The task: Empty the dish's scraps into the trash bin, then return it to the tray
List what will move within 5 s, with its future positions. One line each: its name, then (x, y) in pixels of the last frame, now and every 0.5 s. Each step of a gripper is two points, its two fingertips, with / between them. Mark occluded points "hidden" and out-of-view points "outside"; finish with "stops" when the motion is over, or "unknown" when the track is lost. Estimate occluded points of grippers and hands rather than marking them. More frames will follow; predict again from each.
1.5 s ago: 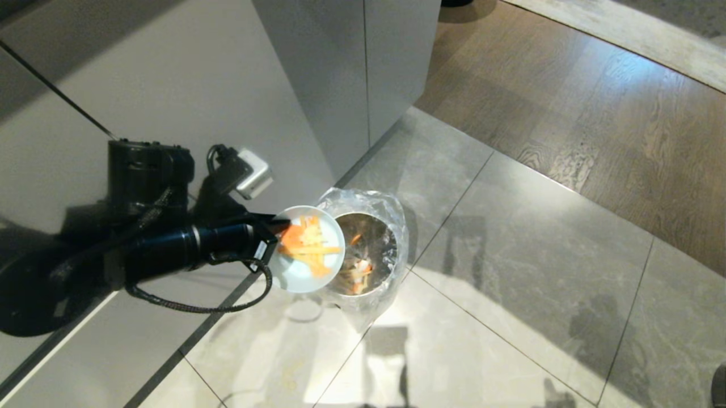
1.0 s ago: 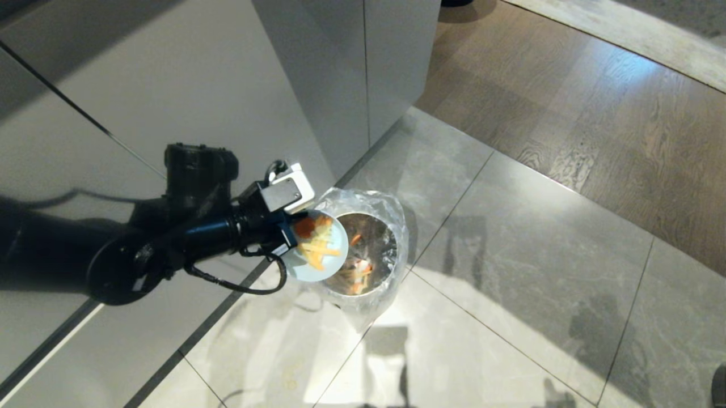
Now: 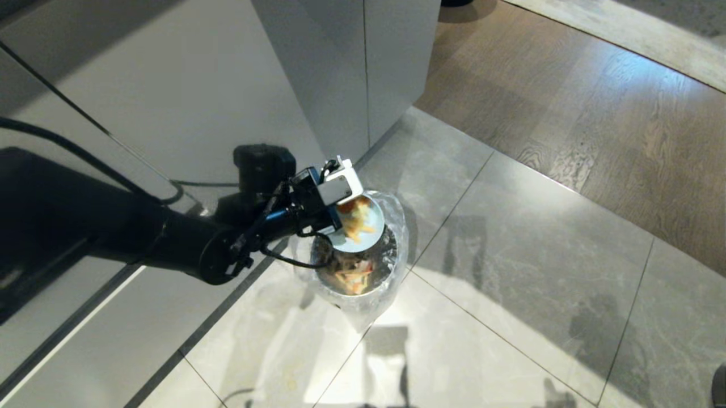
light blue bowl: (354, 223) (355, 222) (356, 220) (357, 219) (354, 214) (349, 206) (344, 202) (344, 199) (350, 193) stops
robot's left gripper: (349, 192)/(350, 194) (355, 187)/(356, 189) (348, 188)/(349, 190) (347, 199)/(347, 201) (350, 193)/(351, 194) (358, 177)/(357, 179) (361, 183)/(360, 184) (367, 176)/(366, 178) (379, 170)/(378, 171) (387, 170)/(385, 171) (387, 168)/(385, 170)

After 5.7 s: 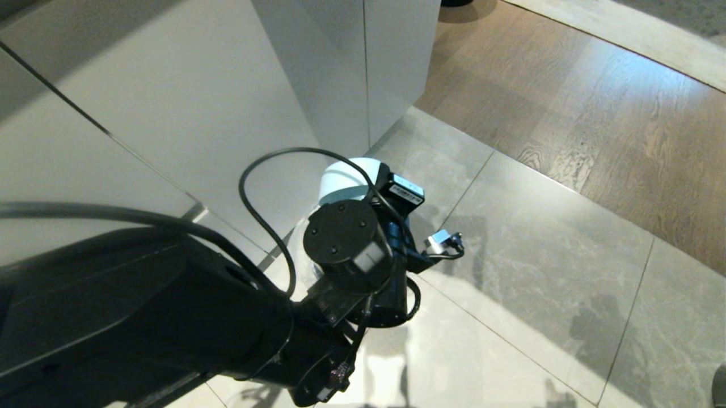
light blue bowl: (354, 194) (361, 207) (360, 209) (359, 205) (363, 223) (362, 222) (362, 227) (365, 228) (368, 231) (372, 237) (361, 225)
robot's left gripper: (387, 170)/(386, 172) (391, 183)/(390, 185) (390, 185)/(389, 187) (387, 179)/(386, 181) (387, 196)/(386, 198) (381, 194)/(381, 196) (377, 206)/(377, 209) (368, 191)/(368, 193) (363, 201)/(364, 203) (356, 206)/(357, 208) (350, 207)/(352, 208)

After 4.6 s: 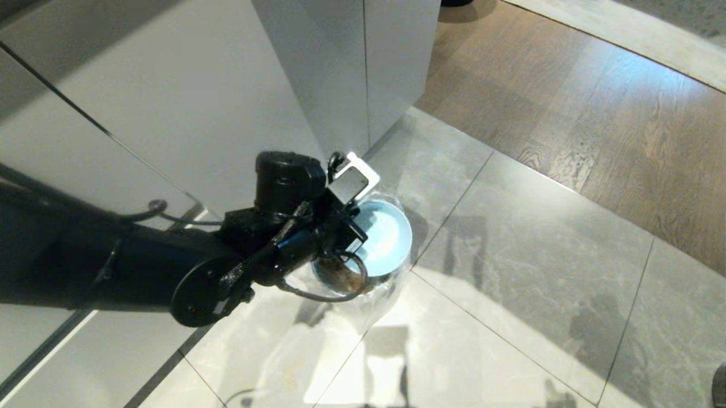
light blue bowl: (373, 238) (358, 222) (329, 234) (297, 254) (256, 284) (200, 332) (149, 381) (119, 404) (115, 407) (106, 407) (91, 407)
robot's left gripper: (359, 211)/(360, 213) (344, 202)/(346, 203) (314, 197)/(316, 199) (282, 223)/(284, 224) (240, 257)/(243, 258) (175, 296)/(177, 297) (121, 355)/(124, 356) (82, 402)/(86, 403) outside outside outside

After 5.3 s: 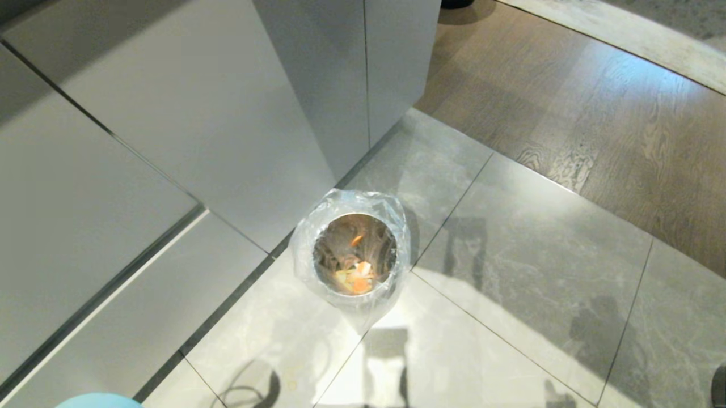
orange and yellow food scraps: (354, 280) (354, 280) (354, 280) (354, 280) (354, 280) (354, 280) (354, 280) (354, 281) (354, 290) (355, 303) (356, 316)

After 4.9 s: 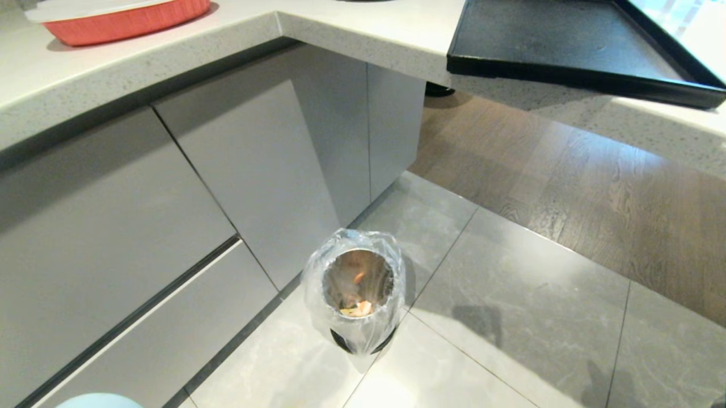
orange and yellow food scraps: (356, 313) (357, 326) (357, 333) (357, 335) (357, 335) (357, 335) (357, 335) (353, 337) (295, 355) (238, 374) (209, 392)

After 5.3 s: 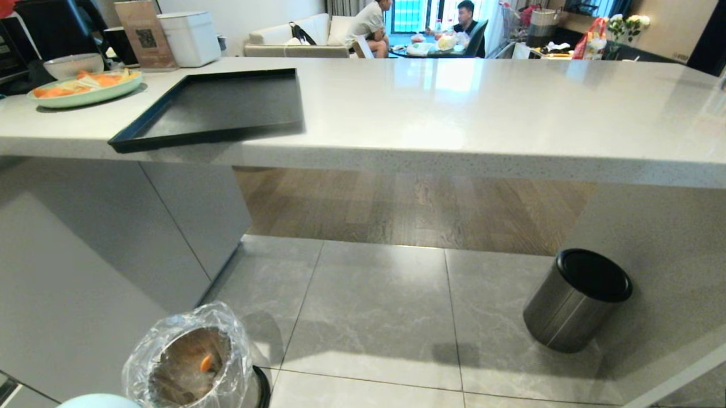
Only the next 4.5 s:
orange and yellow food scraps: (193, 401) (208, 401) (224, 400) (236, 400) (236, 400) (243, 403) (252, 406) hidden hidden hidden

